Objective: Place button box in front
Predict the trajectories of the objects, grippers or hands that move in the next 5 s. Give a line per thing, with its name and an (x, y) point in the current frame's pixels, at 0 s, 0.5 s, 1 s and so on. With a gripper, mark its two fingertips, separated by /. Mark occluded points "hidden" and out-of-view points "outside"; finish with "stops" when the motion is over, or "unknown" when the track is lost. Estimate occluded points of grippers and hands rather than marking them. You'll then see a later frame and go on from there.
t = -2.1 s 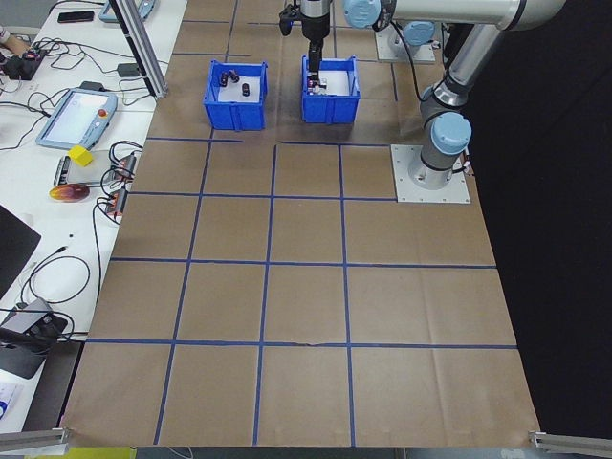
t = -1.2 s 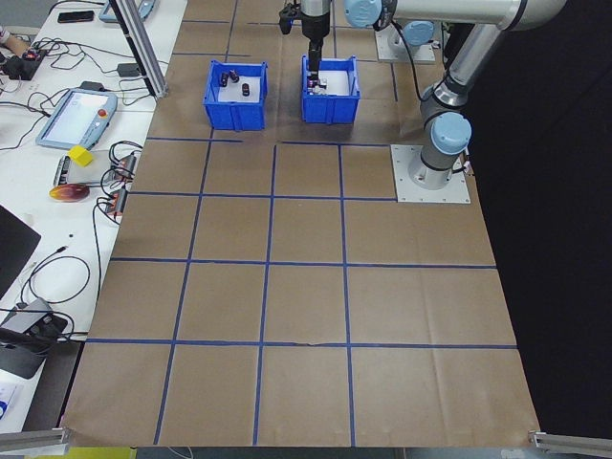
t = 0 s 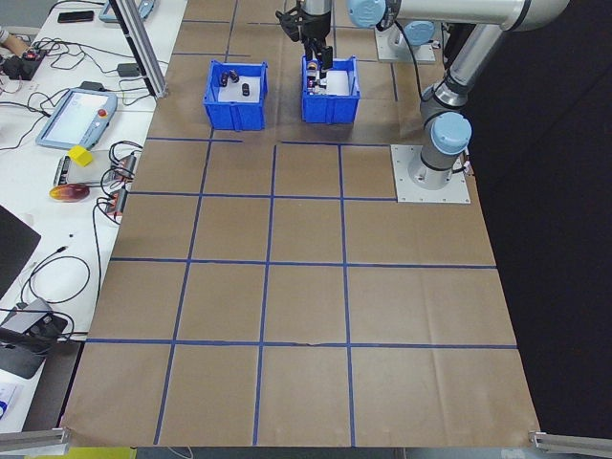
blue bin with buttons: (330, 91) (330, 91) (330, 91) (330, 91) (330, 91) (329, 91) (327, 90) (326, 90) (323, 85) (320, 82) (315, 86)
blue bin with black parts: (236, 96) (236, 96) (236, 96) (236, 96) (236, 96) (236, 96) (236, 96) (236, 96) (232, 88) (226, 75) (218, 50)
right gripper: (323, 77)/(310, 63) (346, 79)/(324, 71) (366, 81)/(337, 77) (366, 77)/(338, 75) (366, 73)/(339, 73) (360, 76)/(340, 76) (353, 80)/(340, 80) (346, 85)/(340, 84) (346, 80)/(341, 79) (346, 78)/(342, 77) (343, 83)/(339, 82)
left gripper: outside outside (235, 5)/(258, 13) (237, 28)/(262, 33) (238, 52)/(265, 53) (242, 65)/(268, 66) (247, 77)/(269, 77) (251, 89)/(271, 89) (250, 77)/(263, 77) (248, 61)/(255, 61) (243, 37)/(249, 38)

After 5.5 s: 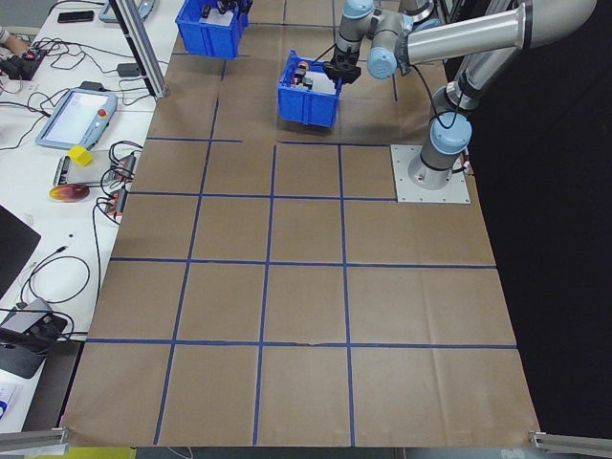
blue bin with buttons: (310, 90) (283, 89) (255, 88) (236, 88) (238, 91) stops
blue bin with black parts: (211, 26) (230, 19) (249, 12) (265, 6) (273, 6) (285, 9) (292, 21) (299, 33) (309, 44) (316, 56) (317, 72)
right gripper: (340, 87)/(336, 86) (311, 86)/(307, 85) (282, 85)/(278, 84) (261, 84)/(256, 83) (263, 85)/(256, 83) (269, 81)/(255, 79) (275, 81)/(255, 74) (280, 83)/(261, 73) (284, 88)/(274, 78) (289, 91)/(287, 80) (298, 84)/(299, 74)
left gripper: (238, 15)/(244, 16) outside outside outside outside outside outside outside outside (337, 48)/(343, 49) (337, 63)/(343, 63)

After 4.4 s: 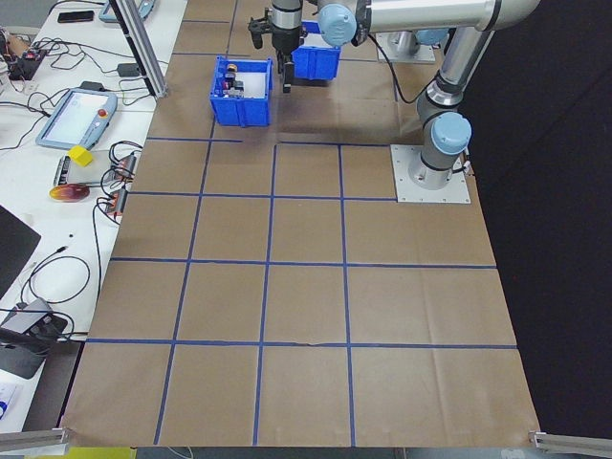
blue bin with black parts: (316, 53) (317, 68) (318, 74) stops
right gripper: (287, 93)/(284, 81) (296, 86)/(296, 76) (303, 81)/(304, 71) (308, 77)/(309, 68) (314, 73)/(314, 64) stops
left gripper: (337, 44)/(342, 45) (337, 59)/(343, 60) (335, 65)/(344, 66) (331, 64)/(346, 67) (327, 64)/(348, 68) (321, 48)/(342, 51) outside outside outside outside outside

